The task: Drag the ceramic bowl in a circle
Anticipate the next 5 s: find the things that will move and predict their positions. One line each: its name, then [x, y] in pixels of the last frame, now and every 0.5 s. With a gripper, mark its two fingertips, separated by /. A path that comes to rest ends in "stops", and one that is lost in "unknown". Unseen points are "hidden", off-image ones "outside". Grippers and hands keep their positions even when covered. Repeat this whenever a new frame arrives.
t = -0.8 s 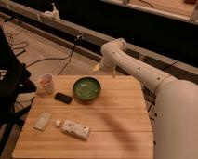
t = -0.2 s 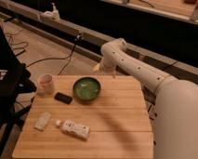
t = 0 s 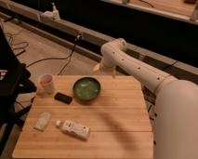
green ceramic bowl: [87, 89] [87, 89] [87, 89] [87, 89] [87, 89] [87, 89] [85, 89] [85, 93] [91, 101] [95, 99] [92, 95]
robot's right gripper: [97, 74]/[116, 78] [97, 74]/[116, 78] [97, 74]/[116, 78] [96, 76]/[114, 79] [93, 84]/[111, 85] [91, 91]/[108, 94] [96, 92]/[102, 93] [97, 93]/[98, 93] [103, 101]/[105, 101] [115, 97]/[116, 97] [106, 91]/[107, 91]

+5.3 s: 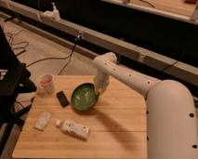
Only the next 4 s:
green ceramic bowl: [85, 97] [97, 105] [94, 99] [90, 94] [91, 99] [100, 97] [92, 90] [93, 93] [100, 95]
robot's right gripper: [101, 95]/[102, 95] [115, 103]/[116, 103] [119, 93]/[121, 94] [105, 90]/[106, 89] [107, 96]/[108, 96] [117, 92]/[118, 92] [105, 85]/[106, 85] [101, 92]/[102, 92] [116, 91]/[118, 90]

